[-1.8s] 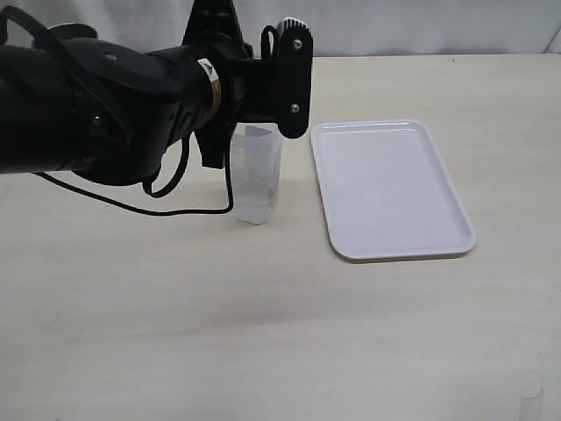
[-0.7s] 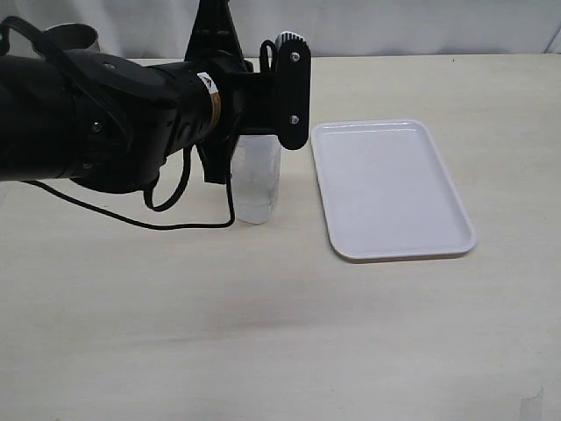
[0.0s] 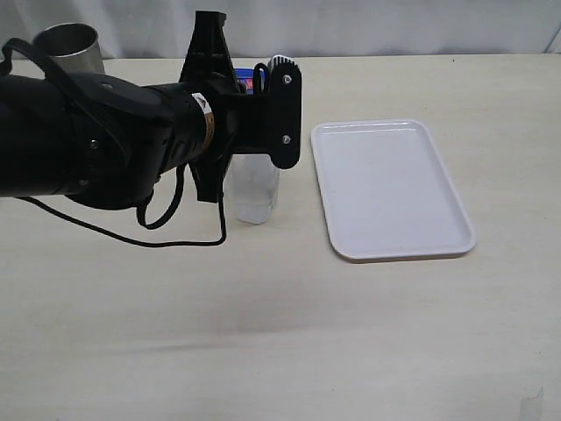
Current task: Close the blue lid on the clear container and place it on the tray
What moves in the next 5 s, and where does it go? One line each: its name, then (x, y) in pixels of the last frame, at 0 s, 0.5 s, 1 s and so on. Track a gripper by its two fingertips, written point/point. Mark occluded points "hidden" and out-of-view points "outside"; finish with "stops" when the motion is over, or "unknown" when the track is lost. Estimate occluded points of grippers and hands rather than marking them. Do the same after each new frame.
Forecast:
blue lid: (247, 93) (246, 89) (245, 89) (243, 89) hidden hidden (235, 84) hidden hidden hidden hidden
robot's left gripper: (239, 105)/(239, 107) (241, 111)/(241, 114) (239, 111)/(239, 114) (235, 107)/(235, 109) (235, 84)/(235, 87) (242, 63)/(242, 66) (220, 50)/(220, 52) (226, 46)/(227, 49) (232, 48)/(232, 50) (241, 60)/(242, 63) (251, 75)/(251, 78)

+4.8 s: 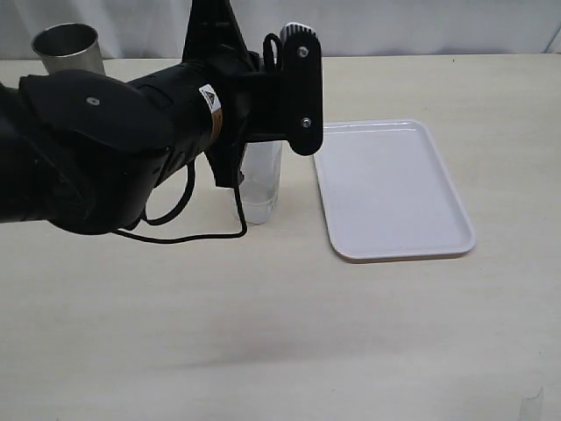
robot's left gripper: (255, 70)/(255, 73) (244, 91)/(245, 94) (242, 125)/(242, 128) (257, 135)/(258, 138) (246, 138)/(246, 141) (247, 144)/(247, 147) (243, 130)/(247, 161) (193, 115)/(204, 172) (118, 103)/(133, 136) (164, 14)/(164, 14) (132, 29)/(132, 29)

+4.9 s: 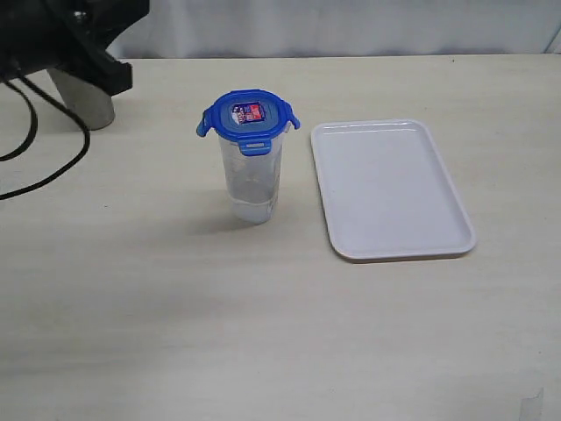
robot's left gripper: (147, 1)/(147, 1) (169, 86)/(169, 86) (185, 124)/(185, 124) (192, 136)/(192, 136) (200, 154)/(200, 154) (199, 149)/(199, 149) (199, 149)/(199, 149) (199, 148)/(200, 148) (199, 146)/(199, 146) (197, 135)/(197, 135) (203, 140)/(203, 141)
robot's right gripper: outside outside outside outside (381, 37)/(384, 36) (327, 80)/(329, 78) (290, 102)/(292, 100) (287, 119)/(288, 116) (285, 117)/(285, 114) (293, 117)/(293, 115) (294, 113)/(295, 111)

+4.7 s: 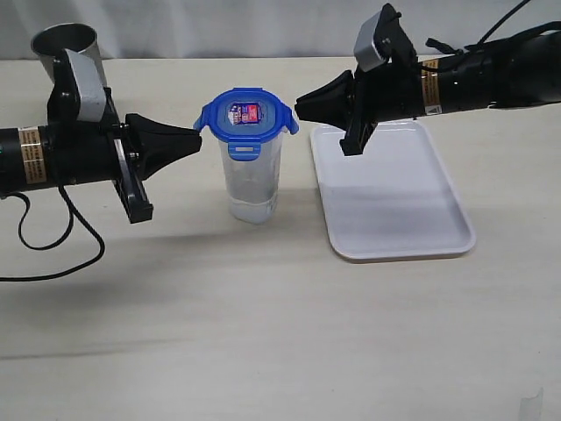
robot's left gripper: (200, 142)/(200, 142) (202, 137)/(202, 137) (198, 125)/(198, 125) (199, 131)/(199, 131) (210, 141)/(210, 141) (200, 138)/(200, 138) (182, 104)/(182, 104) (195, 110)/(195, 110) (191, 104)/(191, 104) (176, 105)/(176, 106) (165, 116)/(165, 116)
robot's right gripper: (294, 116)/(295, 113) (293, 109)/(294, 106) (293, 108)/(294, 105) (303, 106)/(304, 103) (301, 104)/(302, 102) (301, 105)/(302, 103) (308, 94)/(310, 91) (308, 78)/(310, 76) (297, 7)/(299, 5) outside (279, 26)/(283, 24)

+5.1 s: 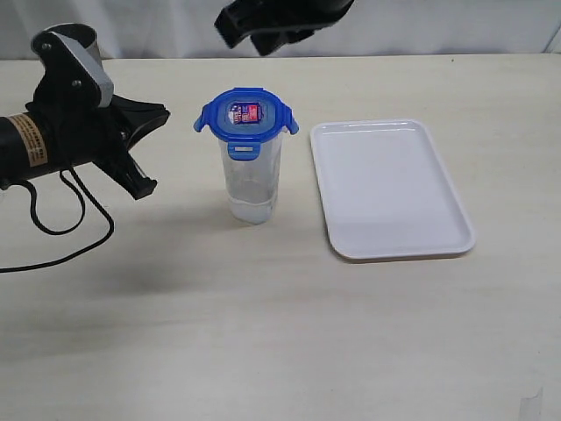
robot's left gripper: (165, 116)/(165, 116) (164, 118)/(164, 118) (165, 117)/(165, 117) (171, 119)/(171, 119) (190, 126)/(190, 126) (204, 137)/(204, 137) (207, 139)/(207, 139) (208, 134)/(208, 134) (212, 136)/(212, 136) (210, 131)/(210, 131) (209, 128)/(209, 128)
robot's right gripper: (259, 54)/(262, 52) (239, 95)/(242, 94) (238, 107)/(241, 105) (244, 101)/(247, 99) (243, 100)/(246, 98) (241, 97)/(244, 95) (236, 72)/(239, 70) (237, 65)/(240, 63) (239, 70)/(242, 68) (250, 75)/(253, 73) (253, 97)/(256, 95)

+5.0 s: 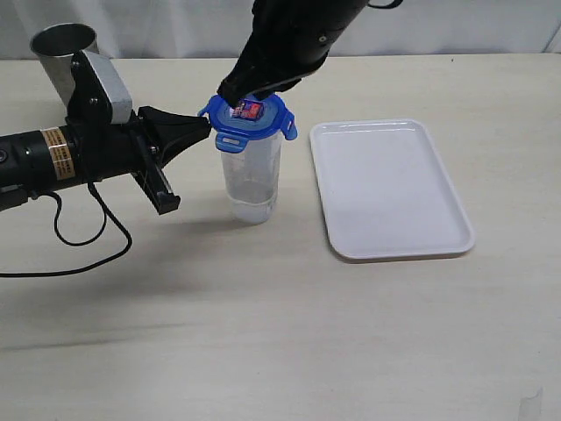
robot's left gripper: (209, 128)/(209, 128) (210, 132)/(210, 132) (211, 133)/(211, 133) (211, 134)/(211, 134) (211, 134)/(211, 134) (211, 134)/(211, 134) (172, 124)/(178, 133) (208, 147)/(238, 203) (245, 149)/(272, 203) (262, 146)/(288, 202) (261, 150)/(287, 205)
robot's right gripper: (253, 97)/(256, 95) (217, 115)/(219, 112) (231, 121)/(234, 118) (233, 116)/(236, 114) (234, 114)/(237, 112) (236, 111)/(239, 108) (240, 108)/(243, 106) (245, 118)/(248, 116) stops

